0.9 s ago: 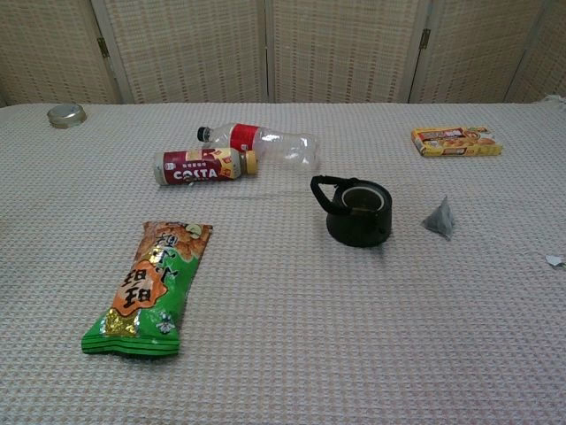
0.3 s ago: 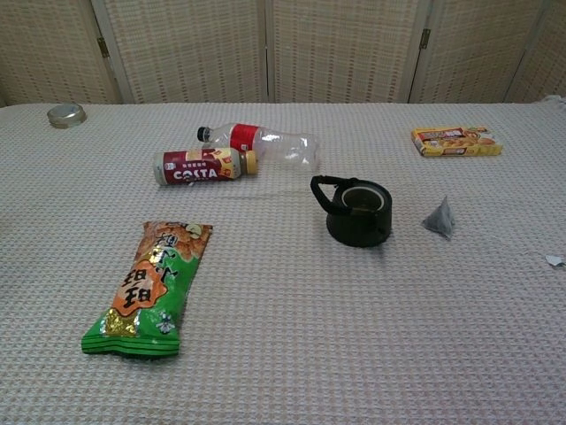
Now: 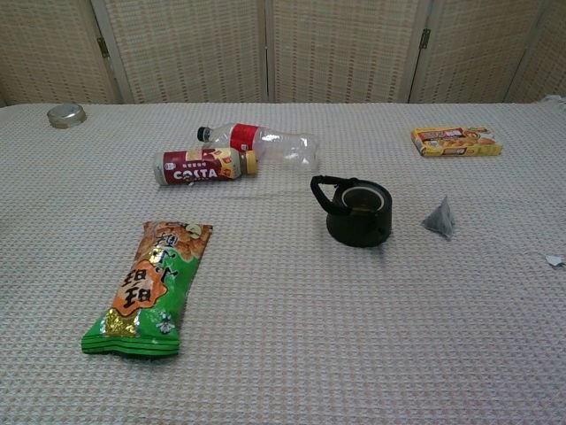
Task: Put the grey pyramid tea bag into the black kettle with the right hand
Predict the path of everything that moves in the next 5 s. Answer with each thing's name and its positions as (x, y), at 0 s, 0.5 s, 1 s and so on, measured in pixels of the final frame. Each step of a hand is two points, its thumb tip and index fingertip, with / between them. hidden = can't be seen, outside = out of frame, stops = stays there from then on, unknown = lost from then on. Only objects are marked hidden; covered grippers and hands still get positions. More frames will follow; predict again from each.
grey pyramid tea bag: (440, 220) (440, 220) (440, 220) (440, 220) (440, 220) (440, 219) (440, 219) (459, 218) (475, 197) (395, 162) (372, 161)
right robot hand: outside (564, 276)/(560, 241) (564, 276)/(555, 246) (564, 275)/(551, 252) (562, 272)/(553, 258) (556, 260)/(561, 254) (562, 223)/(564, 216) (556, 166)/(559, 159) (513, 93)/(517, 86) (461, 62)/(465, 56) (425, 65)/(429, 58)

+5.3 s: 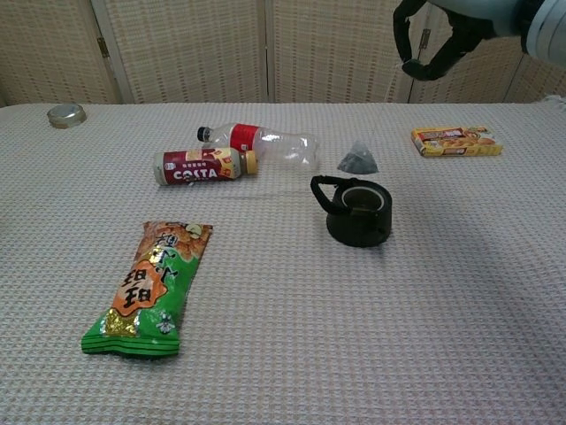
grey pyramid tea bag: (358, 160) (358, 187) (363, 198) (363, 198) (363, 198) (363, 198) (363, 198) (363, 199) (363, 200) hidden hidden
right robot hand: (403, 66)/(407, 60) (389, 69)/(393, 62) (399, 112)/(402, 105) (444, 193)/(447, 186) (517, 272)/(460, 221) (510, 184)/(509, 175) (446, 157)/(468, 157) (411, 174)/(433, 169) (397, 189)/(418, 181) (391, 199)/(411, 189) (408, 170)/(430, 164)

